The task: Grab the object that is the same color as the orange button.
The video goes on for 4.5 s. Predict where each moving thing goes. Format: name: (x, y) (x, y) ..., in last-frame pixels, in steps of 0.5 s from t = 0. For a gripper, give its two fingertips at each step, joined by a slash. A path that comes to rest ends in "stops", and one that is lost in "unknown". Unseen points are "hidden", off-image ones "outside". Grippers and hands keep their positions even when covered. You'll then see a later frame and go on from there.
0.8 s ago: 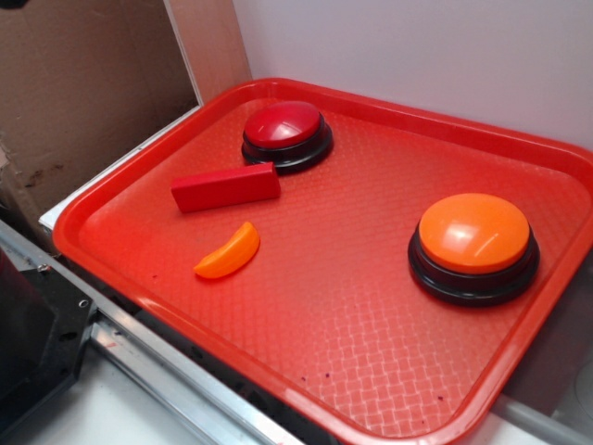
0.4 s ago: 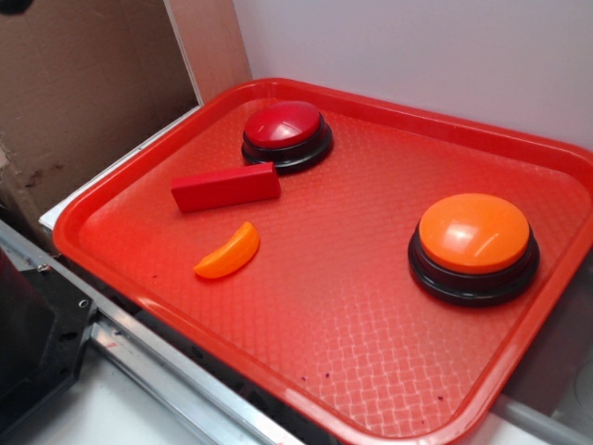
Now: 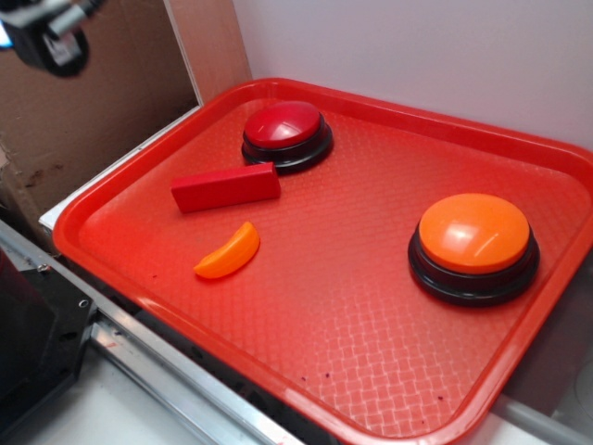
orange plastic fruit slice: (230, 253) (230, 253) (230, 254) (231, 255) (233, 256) (234, 257) (236, 256) (237, 255) (184, 239) (166, 164)
robot's right gripper: (27, 56)/(78, 76) (125, 173)/(175, 207) (183, 225)/(237, 262) (207, 253)/(261, 288) (213, 256)/(266, 285) (227, 258)/(275, 281) (237, 263)/(268, 277) (236, 265)/(267, 279) (194, 233)/(226, 245) (174, 130)/(208, 137)

